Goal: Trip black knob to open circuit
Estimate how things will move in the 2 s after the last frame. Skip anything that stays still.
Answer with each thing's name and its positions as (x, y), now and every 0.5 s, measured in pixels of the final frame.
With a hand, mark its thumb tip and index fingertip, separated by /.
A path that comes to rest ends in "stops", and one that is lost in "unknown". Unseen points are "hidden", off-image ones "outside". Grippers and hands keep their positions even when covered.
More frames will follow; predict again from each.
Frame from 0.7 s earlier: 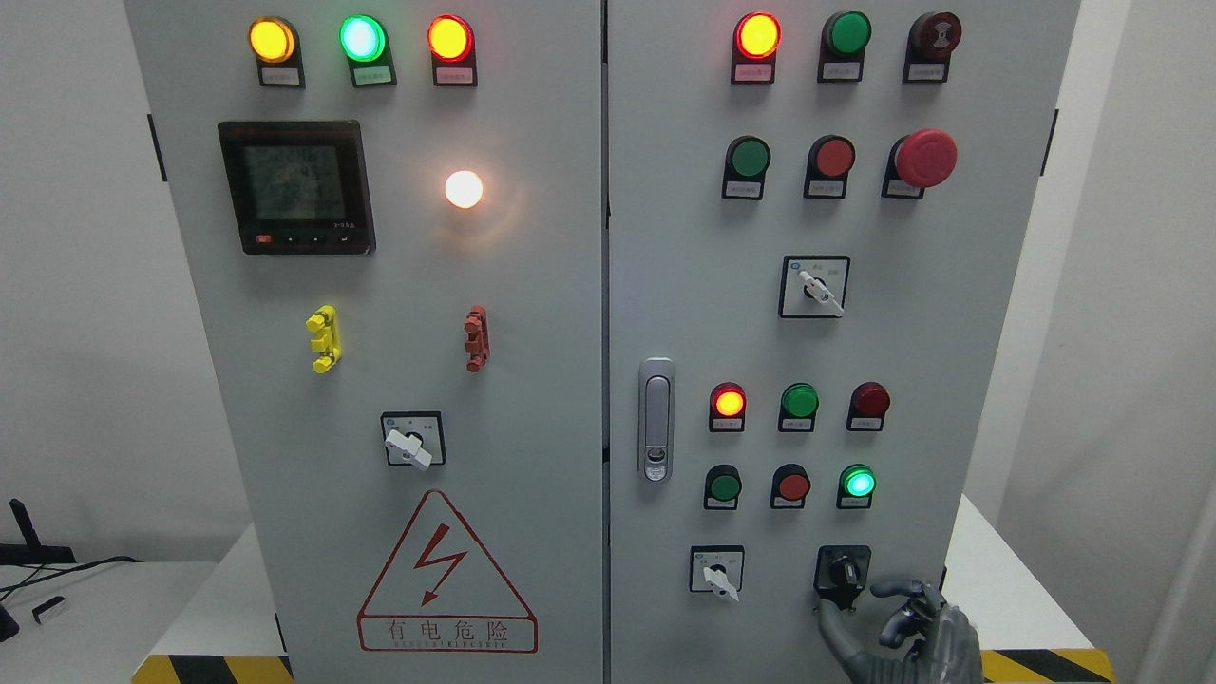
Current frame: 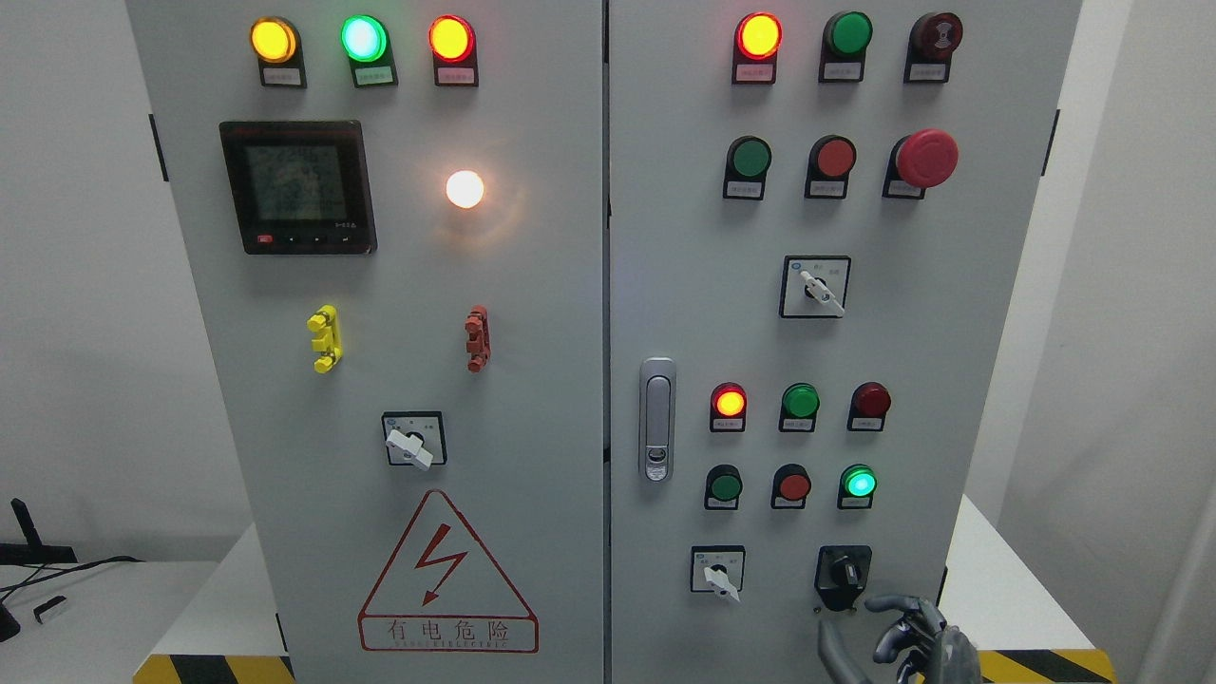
grey robot hand: (827, 623)/(866, 604) (837, 661)/(869, 630) (863, 680)/(886, 658) (897, 676)/(914, 678) outside

